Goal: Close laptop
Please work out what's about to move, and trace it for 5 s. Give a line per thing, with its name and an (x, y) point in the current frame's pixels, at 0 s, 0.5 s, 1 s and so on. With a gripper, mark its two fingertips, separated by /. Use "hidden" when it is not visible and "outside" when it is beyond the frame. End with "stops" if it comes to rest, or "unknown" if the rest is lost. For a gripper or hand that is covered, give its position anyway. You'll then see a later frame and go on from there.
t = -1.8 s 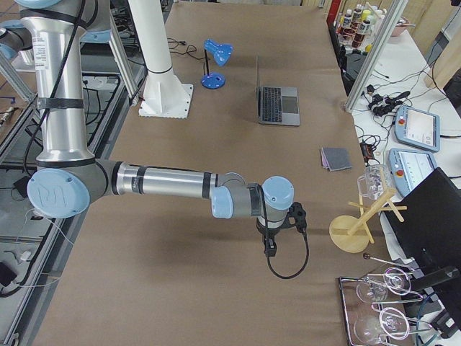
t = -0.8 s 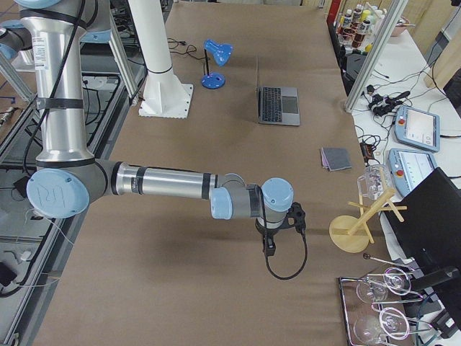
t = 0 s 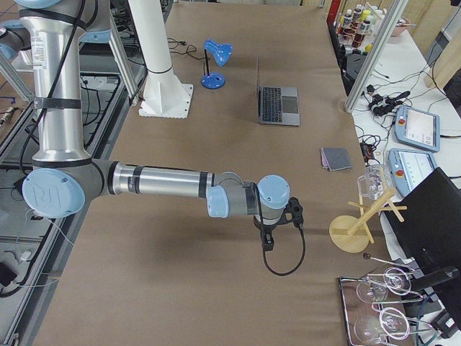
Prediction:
left gripper: (268, 251)/(268, 249) (266, 229)/(266, 227) (256, 185)/(256, 183) (243, 143)/(243, 141) (234, 120)/(234, 118) (236, 105)/(236, 104) (240, 100)/(240, 99) (245, 98)/(245, 96) (249, 96)/(249, 94) (255, 94)/(255, 93) (267, 97)/(267, 96)
right gripper: outside outside outside (247, 25)/(247, 24) (245, 40)/(245, 40) (248, 50)/(248, 49) (251, 55)/(251, 54) (253, 58)/(253, 57) (257, 60)/(257, 59) (262, 61)/(262, 60) (269, 67)/(269, 66)

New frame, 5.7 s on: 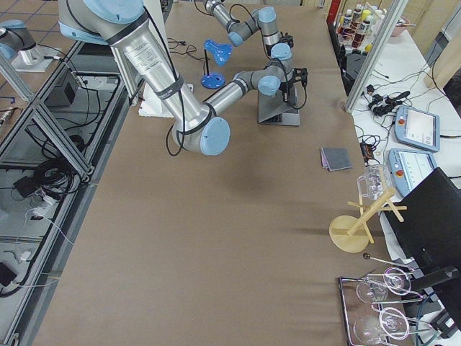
left gripper: (285, 102)/(285, 101) (288, 105)/(288, 104) (290, 109)/(290, 107) (293, 115)/(293, 114) (298, 138)/(298, 137) (277, 203)/(277, 201) (273, 221)/(273, 219) (269, 238)/(269, 236) (268, 246)/(268, 244) (270, 243)/(270, 240) (271, 239)/(271, 237)
right gripper: (278, 76)/(278, 75) (281, 80)/(281, 79) (285, 84)/(285, 84) (285, 79)/(285, 78) (275, 40)/(275, 38) outside outside outside outside outside outside

